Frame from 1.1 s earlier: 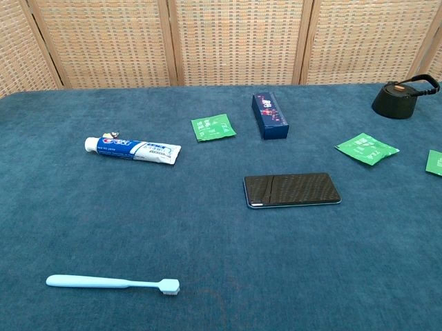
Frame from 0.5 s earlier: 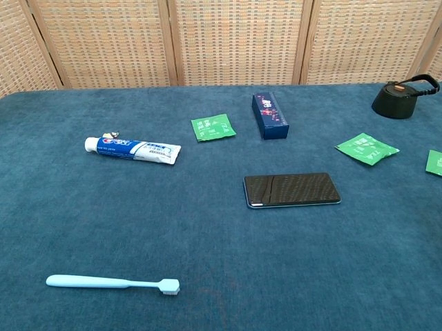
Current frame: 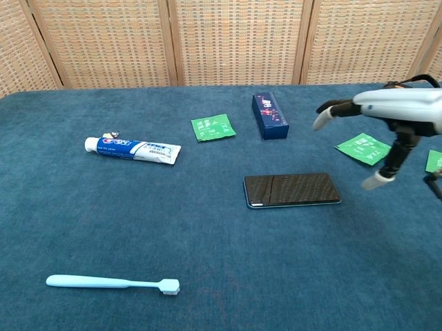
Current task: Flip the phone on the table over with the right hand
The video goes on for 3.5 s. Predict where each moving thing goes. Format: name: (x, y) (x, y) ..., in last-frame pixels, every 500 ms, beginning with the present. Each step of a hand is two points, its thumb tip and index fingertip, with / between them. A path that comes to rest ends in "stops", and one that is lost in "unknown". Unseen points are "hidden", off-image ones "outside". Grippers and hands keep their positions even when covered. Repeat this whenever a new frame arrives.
light blue smartphone with black screen: (291, 190) (291, 190) (291, 190) (291, 189) (271, 187) (241, 173) (282, 176) (302, 185)
five-fingered robot hand: (364, 186)/(316, 128) (298, 204)/(263, 156) (284, 209)/(254, 167) (282, 210)/(258, 174) (264, 206)/(239, 168) (239, 182)/(222, 136) (315, 166)/(308, 124) outside

